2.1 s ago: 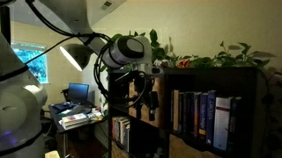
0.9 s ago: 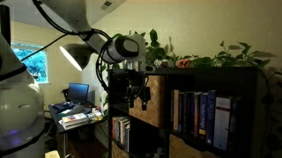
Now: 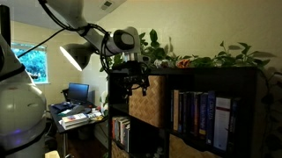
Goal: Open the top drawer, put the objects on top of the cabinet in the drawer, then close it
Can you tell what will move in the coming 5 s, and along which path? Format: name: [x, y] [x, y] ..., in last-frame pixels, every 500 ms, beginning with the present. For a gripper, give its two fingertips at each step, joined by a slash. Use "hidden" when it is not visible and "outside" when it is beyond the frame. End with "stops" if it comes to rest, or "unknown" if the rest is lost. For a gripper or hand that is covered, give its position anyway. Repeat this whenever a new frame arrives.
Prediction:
gripper: [145, 96]/[132, 96] [146, 92]/[132, 93] [142, 82]/[129, 85] [142, 76]/[130, 80] [142, 76]/[130, 80] [141, 76]/[130, 81] [143, 75]/[132, 81] [143, 77]/[133, 83] [142, 79]/[132, 85] [140, 81]/[129, 87] [138, 82]/[127, 86]

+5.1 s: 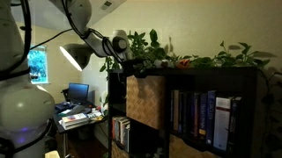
grey and red plush toy: [161, 64] [161, 64] [161, 64] [161, 64] [161, 64] [161, 64] [161, 64] [161, 64] [160, 64] [158, 63] [152, 62]
gripper: [138, 82]/[126, 86] [135, 83]/[124, 86] [137, 79]/[125, 82] [143, 67]/[131, 72] [154, 60]/[142, 66] [161, 56]/[149, 63] [167, 58]/[155, 66] [168, 62]/[157, 69] [164, 66]/[157, 70] [160, 67]/[159, 67] [154, 64]/[153, 65]

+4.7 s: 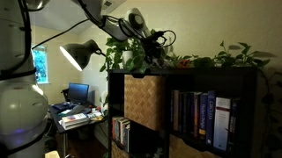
grey and red plush toy: [157, 63] [149, 62] [142, 65] [141, 70] [142, 73] hidden hidden hidden hidden hidden hidden
gripper: [159, 65]/[158, 66] [151, 65]/[150, 65] [143, 67]/[142, 68] [143, 73]/[142, 74] [146, 74]/[141, 76] [149, 71]/[138, 74] [153, 63]/[141, 67] [162, 59]/[149, 64] [169, 59]/[157, 64] [171, 61]/[159, 66] [171, 63]/[161, 67]

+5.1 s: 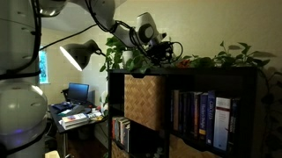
white plush toy: [166, 64] [166, 64] [162, 61] [153, 63] [148, 66] [143, 71] hidden hidden hidden hidden hidden
gripper: [170, 64]/[162, 67] [166, 65]/[164, 66] [162, 62]/[160, 63] [155, 63]/[153, 63] [150, 66]/[148, 67] [146, 72]/[144, 73] [148, 73]/[142, 75] [151, 68]/[140, 73] [162, 60]/[149, 66] [164, 58]/[151, 64] [170, 56]/[157, 62]

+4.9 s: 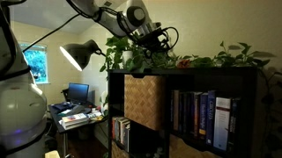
orange plush tiger: [183, 64] [183, 64] [183, 64] [183, 64] [183, 64] [180, 62] [168, 63] [155, 64] [153, 68] [152, 72] [151, 74]
gripper: [168, 57]/[155, 63] [178, 52]/[165, 59] [185, 56]/[171, 63] [186, 61]/[176, 66] [183, 63]/[179, 65] [180, 61]/[177, 63] [168, 61]/[166, 62] [155, 64]/[152, 65] [150, 72]/[147, 73] [150, 75]/[147, 76] [154, 70]/[144, 73]

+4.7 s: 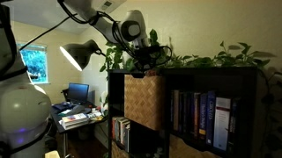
gripper: [152, 74]/[145, 76] [155, 65]/[143, 70] [154, 68]/[145, 70] [150, 75]/[149, 75] [150, 80]/[149, 80] [150, 80]/[149, 81] [156, 69]/[147, 71] [157, 66]/[144, 68] [156, 71]/[148, 71] [153, 75]/[152, 75] [152, 80]/[152, 80]

